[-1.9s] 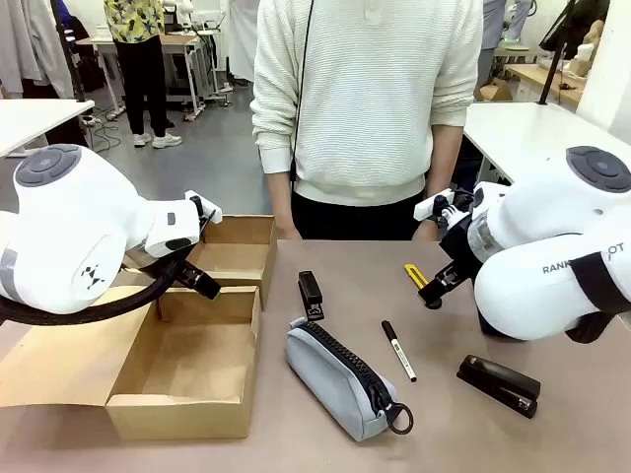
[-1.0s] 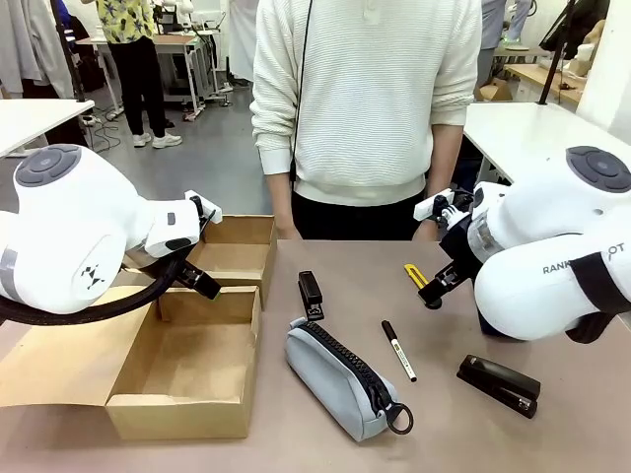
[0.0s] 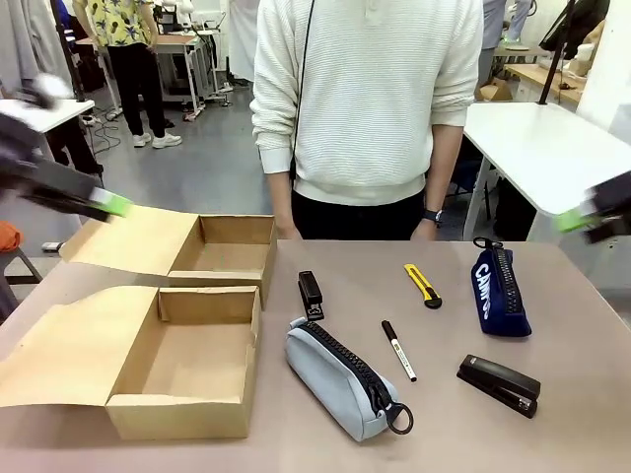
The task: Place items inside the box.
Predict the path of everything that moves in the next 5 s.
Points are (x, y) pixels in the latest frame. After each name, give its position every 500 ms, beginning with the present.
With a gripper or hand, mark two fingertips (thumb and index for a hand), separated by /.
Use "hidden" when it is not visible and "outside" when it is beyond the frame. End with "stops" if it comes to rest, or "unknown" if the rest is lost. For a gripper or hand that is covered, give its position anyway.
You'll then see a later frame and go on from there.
navy blue pencil case: (500, 291) (500, 291) (500, 291) (500, 291) (468, 268) (428, 241) (387, 213) (312, 194) (232, 239) (213, 247) (215, 249)
hand on the left: (303, 248)/(294, 265) (302, 248)/(293, 265) (300, 248)/(291, 265) (301, 248)/(292, 265) (321, 225)/(311, 246) (346, 196)/(336, 223) (372, 167)/(360, 200) (314, 169)/(312, 188) (238, 211)/(217, 237) (220, 232)/(191, 233) (219, 245)/(188, 256)
hand on the right: (409, 247)/(416, 265) (411, 247)/(418, 265) (412, 246)/(419, 264) (411, 217)/(410, 235) (405, 207)/(410, 222) (397, 203)/(414, 216) (389, 199)/(418, 209) (353, 162)/(358, 178) (399, 234)/(409, 242) (419, 239)/(426, 252) (419, 243)/(426, 259)
robot's left gripper: (131, 215)/(115, 218) outside outside outside outside stops
robot's right gripper: (585, 242)/(556, 227) outside outside outside outside outside outside (607, 307)/(582, 265) (449, 348)/(411, 328) (490, 323)/(456, 295) (398, 353)/(347, 370)

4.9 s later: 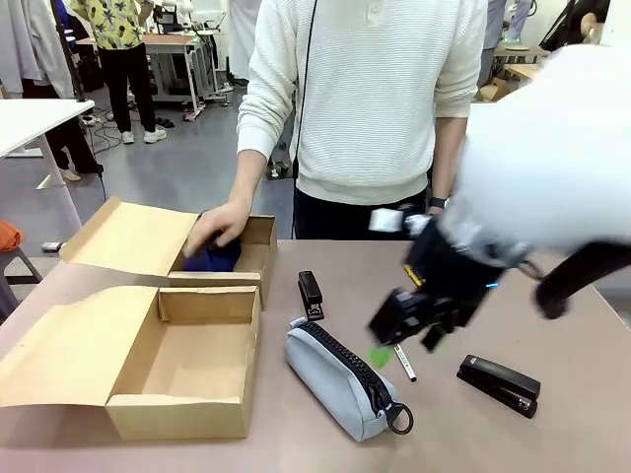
light grey pencil case: (346, 379) (346, 379) (346, 379) (346, 379) (344, 380) (341, 382) (338, 378) (304, 370) (270, 361) (221, 360) (178, 355)
yellow utility knife: (423, 286) (423, 286) hidden hidden (423, 286) (423, 286) (423, 286) (422, 286) (421, 287) (415, 253) (402, 216)
hand on the left: (218, 244)/(187, 255) (224, 249)/(191, 257) (328, 217)/(320, 236) (305, 231)/(296, 250) (281, 245)/(272, 263) (283, 248)/(274, 265) (285, 246)/(276, 264) outside outside outside (344, 219)/(336, 231)
hand on the right: (419, 243)/(426, 259) outside outside outside outside outside outside outside (414, 293)/(443, 313) (409, 261)/(428, 280) (400, 224)/(406, 241)
robot's right gripper: (425, 351)/(375, 361) (372, 343)/(326, 363) (359, 355)/(315, 378) (355, 378)/(319, 399) (343, 387)/(336, 392) (346, 386)/(339, 390) (340, 380)/(336, 381) (275, 332)/(268, 331) (281, 352)/(275, 352) (194, 356)/(188, 356) (175, 357)/(169, 357)

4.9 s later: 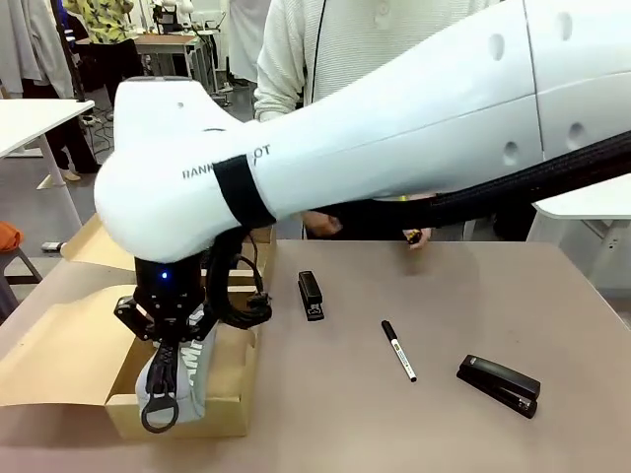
light grey pencil case: (178, 360) (175, 338) (185, 344) (192, 355) (193, 357) stops
yellow utility knife: (408, 219) (379, 205) hidden (246, 258) (245, 260) hidden hidden hidden hidden (245, 260) (245, 260)
hand on the left: (338, 223)/(331, 234) (365, 205)/(357, 222) (274, 229)/(266, 244) (249, 255)/(238, 260) (255, 243)/(242, 250) outside outside outside outside (280, 246)/(269, 263) (300, 240)/(291, 258)
hand on the right: (404, 229)/(413, 246) (381, 204)/(377, 221) (391, 220)/(391, 232) (424, 238)/(429, 251) (419, 245)/(426, 261) (411, 244)/(418, 261) (406, 243)/(413, 261) (404, 243)/(411, 261) (407, 245)/(414, 262) (411, 246)/(418, 263) (417, 247)/(424, 264)
robot's right gripper: (177, 360)/(171, 360) (171, 334)/(165, 334) (184, 349)/(178, 349) (191, 363)/(187, 363) (203, 361)/(174, 361) (205, 362)/(172, 362) (221, 338)/(161, 338) (347, 316)/(281, 315) (333, 310)/(268, 305) (484, 257)/(453, 209) (588, 279)/(612, 220)

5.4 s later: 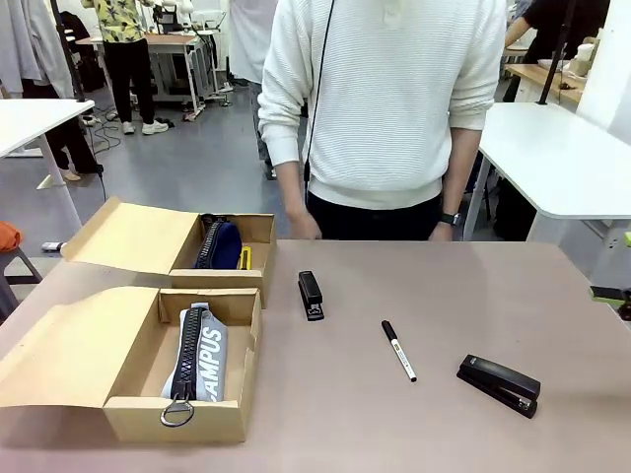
small black stapler: (311, 296) (311, 295) (309, 278) (294, 215) (281, 230) (268, 245) (257, 257) stops
large black stapler: (499, 385) (499, 385) (499, 385) (499, 385) (499, 385) (499, 385) (499, 385) (499, 386) (499, 384) (492, 354) (485, 323)
hand on the left: (320, 236)/(313, 252) (340, 253)/(331, 265) (316, 281)/(307, 295) (293, 214)/(285, 238) (283, 218)/(273, 238) (274, 222)/(262, 238) (277, 224)/(266, 237) (314, 226)/(309, 238) (278, 242)/(268, 258) stops
hand on the right: (427, 248)/(434, 265) (427, 247)/(434, 264) (426, 247)/(433, 264) (424, 247)/(431, 264) (418, 247)/(425, 264) (413, 247)/(420, 264) (407, 247)/(414, 264) (403, 246)/(410, 263) stops
robot's right gripper: (593, 292)/(627, 239) (592, 288)/(622, 233) (593, 288)/(624, 233) (539, 309)/(540, 275) (514, 315)/(505, 296) (501, 346)/(492, 367) (496, 355)/(480, 379) (478, 391)/(473, 400) (480, 390)/(474, 399) (483, 371)/(471, 377) (467, 312)/(450, 303)

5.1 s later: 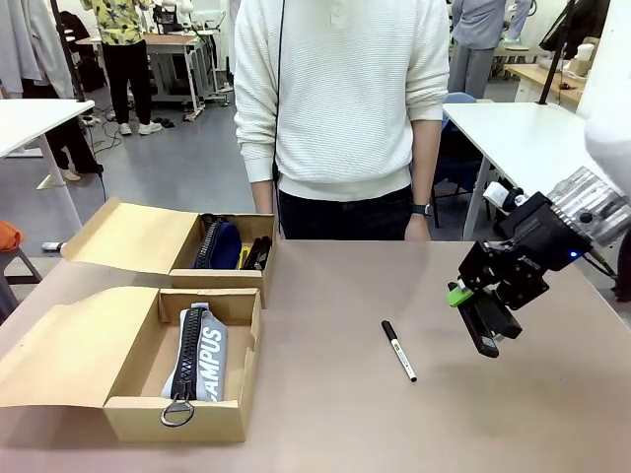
large black stapler: (484, 317) (405, 326) (262, 357) (241, 356) (234, 349) (233, 352) (235, 357) stops
black and white marker: (399, 351) (399, 351) hidden hidden hidden hidden hidden hidden hidden (241, 260) (241, 260)
hand on the left: (278, 246)/(267, 263) (294, 241)/(285, 258) (331, 221)/(322, 241) outside outside outside outside (268, 236)/(254, 250) (299, 226)/(289, 241) (288, 240)/(279, 254) (271, 248)/(261, 265)
hand on the right: (404, 241)/(411, 259) (404, 242)/(411, 260) outside outside (430, 246)/(437, 263) (424, 248)/(431, 265) (419, 250)/(424, 267) (412, 251)/(418, 269) (407, 250)/(413, 268) outside (393, 247)/(400, 265)
robot's right gripper: (467, 313)/(450, 304) (420, 312)/(400, 298) (263, 351)/(240, 341) (272, 345)/(249, 336) (247, 333)/(223, 324) (237, 340)/(213, 334) (242, 326)/(208, 321) (240, 331)/(183, 321) (282, 338)/(228, 329) (388, 326)/(336, 308) (385, 299)/(341, 269)

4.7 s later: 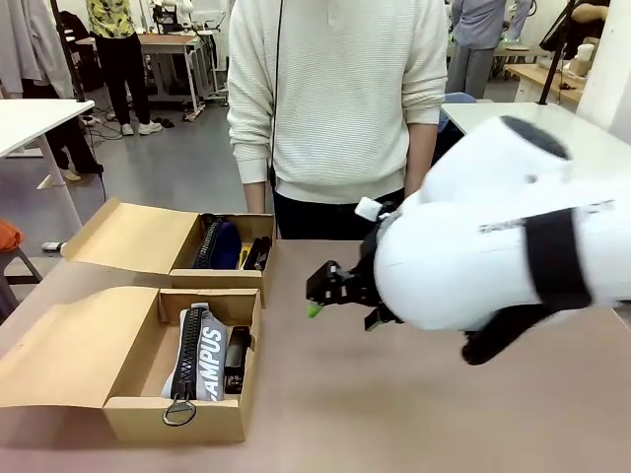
light grey pencil case: (196, 361) (196, 361) (196, 361) (196, 361) (196, 361) (196, 361) (196, 361) (196, 361) (196, 361) (196, 361) (219, 367)
large black stapler: (237, 361) (237, 361) (237, 361) (237, 361) (237, 361) (237, 361) (237, 361) (237, 361) (237, 361) (237, 361) (258, 366)
cardboard box with lid: (181, 251) (181, 251) (181, 251) (181, 251) (192, 250) (208, 249) (222, 248) (223, 251) (223, 255) stops
cardboard box with lid: (138, 363) (138, 363) (138, 363) (138, 363) (138, 363) (138, 363) (138, 363) (138, 363) (138, 363) (138, 362) (149, 355)
hand on the left: (269, 246)/(259, 263) (272, 249)/(262, 266) (249, 228)/(235, 242) (226, 207)/(208, 218) (228, 196)/(206, 204) (247, 190)/(221, 197) (264, 190)/(236, 195) (275, 206)/(254, 216) (286, 223)/(272, 236) (287, 242)/(277, 259) (272, 250)/(262, 267)
hand on the right: outside (393, 247)/(400, 265) (313, 231)/(314, 251) (233, 214)/(229, 236) (210, 208)/(206, 236) (224, 209)/(226, 244) (245, 211)/(252, 250) (291, 219)/(298, 246) (337, 226)/(344, 242) (396, 236)/(403, 251) (405, 242)/(412, 260)
robot's left gripper: outside outside outside outside outside outside outside outside (1, 378)/(24, 332) (37, 371)/(55, 327) (60, 332)/(77, 286)
robot's right gripper: (365, 329)/(314, 313) (435, 265)/(405, 219) (616, 264)/(629, 202) (616, 284)/(625, 227) (623, 282)/outside stops

